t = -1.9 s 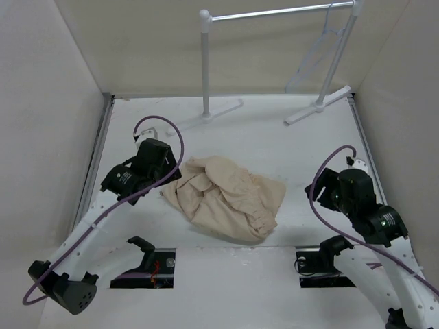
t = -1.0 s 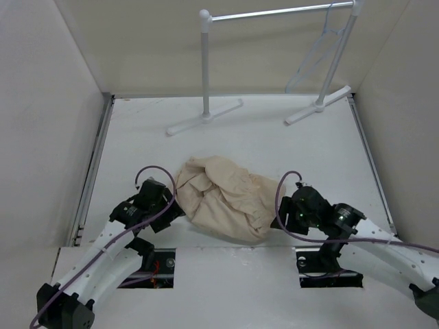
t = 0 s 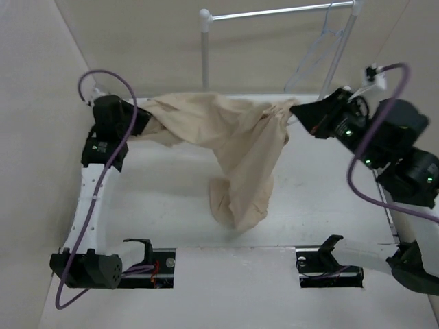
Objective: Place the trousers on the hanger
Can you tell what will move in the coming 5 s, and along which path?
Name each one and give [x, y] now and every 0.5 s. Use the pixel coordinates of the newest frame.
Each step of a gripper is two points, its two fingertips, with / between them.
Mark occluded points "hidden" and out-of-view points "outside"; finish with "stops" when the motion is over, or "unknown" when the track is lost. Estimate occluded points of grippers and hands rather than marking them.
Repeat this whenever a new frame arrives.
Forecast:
beige trousers: [235, 149] [238, 162] [240, 169] [239, 169] [234, 173] [235, 175] [239, 177] [243, 187] [241, 190] stops
robot's left gripper: [151, 113]/[152, 111] [161, 119]/[170, 109] [186, 211]/[200, 205] [197, 197]/[198, 196] [123, 155]/[125, 153] [125, 177]/[137, 170] [153, 217]/[158, 213] [127, 203]/[130, 198] [147, 189]/[154, 182] [163, 137]/[171, 129] [166, 129]/[167, 128]
robot's right gripper: [295, 104]/[295, 104] [319, 109]/[319, 109] [304, 117]/[304, 117] [312, 116]/[312, 116] [347, 108]/[347, 108] [349, 141]/[349, 141] [354, 146]/[354, 146] [371, 182]/[379, 200] [298, 163]/[298, 163] [252, 207]/[258, 207] [276, 188]/[287, 194]

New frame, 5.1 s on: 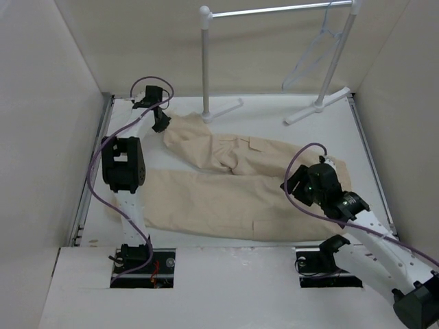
beige trousers: [241, 190] [235, 192] [236, 191] [237, 191] [237, 191] [237, 191] [239, 186] [241, 175] [240, 179] stops
robot's left gripper: [163, 129]/[164, 128] [127, 129]/[128, 128] [125, 105]/[127, 102] [122, 145]/[130, 136] [132, 149]/[136, 141] [133, 136]/[134, 134] [129, 126]/[130, 125] [112, 136]/[112, 134] [113, 163]/[117, 152] [137, 149]/[142, 139] [129, 140]/[133, 130]
robot's right gripper: [281, 186]/[292, 193] [292, 184]/[305, 193] [306, 167]/[314, 174] [326, 144]/[336, 154] [327, 147]/[337, 158] [330, 153]/[340, 164] [336, 154]/[336, 154] [358, 139]/[358, 139] [346, 125]/[354, 141] [318, 157]/[320, 160] [305, 178]/[316, 189]

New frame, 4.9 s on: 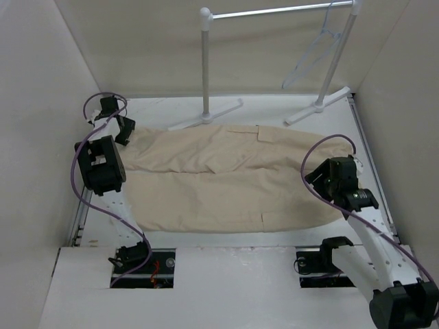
beige trousers: [240, 179] [240, 179] [240, 179] [240, 178] [240, 178] [240, 176] [237, 164] [236, 154] [236, 149] stops
robot's left gripper: [129, 141]/[134, 130] [119, 178]/[123, 166] [133, 232]/[134, 218] [133, 213]/[133, 211] [139, 194]/[139, 192] [139, 195]/[139, 193] [109, 170]/[110, 168] [119, 132]/[120, 131] [124, 121]/[129, 115] [150, 135]/[159, 127] [138, 154]/[145, 145]
robot's right gripper: [306, 177]/[316, 188] [287, 189]/[295, 194] [277, 193]/[290, 198] [310, 184]/[321, 196] [344, 200]/[349, 213] [340, 206]/[343, 212] [347, 179]/[347, 179] [335, 138]/[335, 138] [326, 113]/[333, 121] [333, 129]/[343, 141] [325, 157]/[328, 163]

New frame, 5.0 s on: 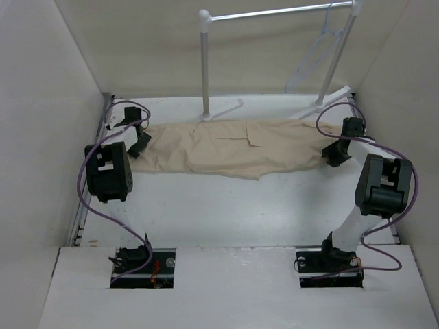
beige trousers: [236, 147] [232, 160] [233, 178] [232, 178] [232, 178] [237, 179] [251, 180] [254, 183] [229, 186] [228, 186] [222, 186]
robot's left gripper: [138, 154]/[145, 145] [125, 178]/[130, 170] [128, 171]/[135, 163] [180, 165]/[190, 161] [185, 169]/[195, 165] [183, 174]/[193, 170] [174, 173]/[185, 167] [152, 162]/[163, 153] [124, 172]/[132, 160] [171, 167]/[183, 159] [180, 170]/[190, 164]
robot's right gripper: [325, 157]/[328, 163] [327, 169]/[327, 169] [331, 183]/[331, 183] [330, 169]/[338, 187] [336, 179]/[343, 198] [336, 184]/[337, 186] [378, 142]/[379, 143] [305, 118]/[306, 118] [177, 179]/[190, 175] [236, 162]/[238, 162] [269, 207]/[270, 208]

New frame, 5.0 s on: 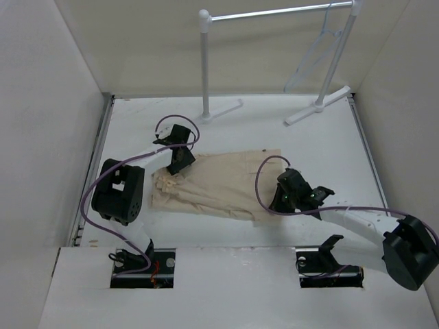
beige trousers: [222, 186] [212, 187] [210, 188] stops
light blue wire hanger: [317, 51] [317, 51] [317, 51] [317, 51] [317, 51] [318, 51] [315, 47] [305, 79] [295, 131] [290, 165] [286, 182]
robot's left gripper: [178, 170]/[188, 164] [171, 160]/[182, 154] [160, 199]/[167, 194] [162, 178]/[170, 172] [194, 165]/[198, 163] [198, 166]/[203, 164] [203, 151]/[214, 146] [220, 126]/[233, 121] [272, 129]/[285, 128] [289, 158]/[292, 159] [278, 174]/[280, 174]
robot's right gripper: [269, 209]/[271, 209] [256, 196]/[261, 198] [258, 156]/[259, 157] [259, 138]/[262, 139] [308, 63]/[318, 71] [295, 66]/[300, 71] [295, 61]/[295, 61] [291, 86]/[291, 86] [281, 149]/[281, 149] [279, 180]/[279, 180] [286, 190]/[292, 192]

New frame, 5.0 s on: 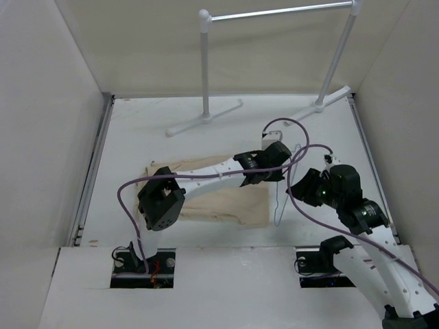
beige trousers: [208, 190] [208, 190] [210, 189] [222, 187] [223, 186] [223, 190] [227, 190] [230, 191] [227, 189] [220, 188] [223, 189]
light blue wire hanger: [285, 183] [274, 192] [268, 191] [247, 191] [223, 189] [224, 193] [227, 192] [221, 187] [214, 178] [209, 173] [217, 172]
robot's left gripper: [278, 174]/[280, 174] [264, 185]/[266, 185] [258, 188]/[259, 188] [228, 186]/[230, 186] [202, 185]/[204, 185] [208, 195]/[209, 195] [212, 191]/[214, 191] [203, 190]/[205, 190] [207, 181]/[209, 181] [208, 165]/[210, 165] [218, 162]/[220, 162]
robot's right gripper: [286, 190]/[292, 192] [271, 186]/[277, 190] [261, 193]/[262, 193] [280, 173]/[280, 173] [282, 181]/[282, 181] [277, 184]/[277, 184] [286, 185]/[286, 185] [290, 185]/[290, 185] [282, 183]/[293, 191] [240, 192]/[247, 190] [218, 191]/[223, 187]

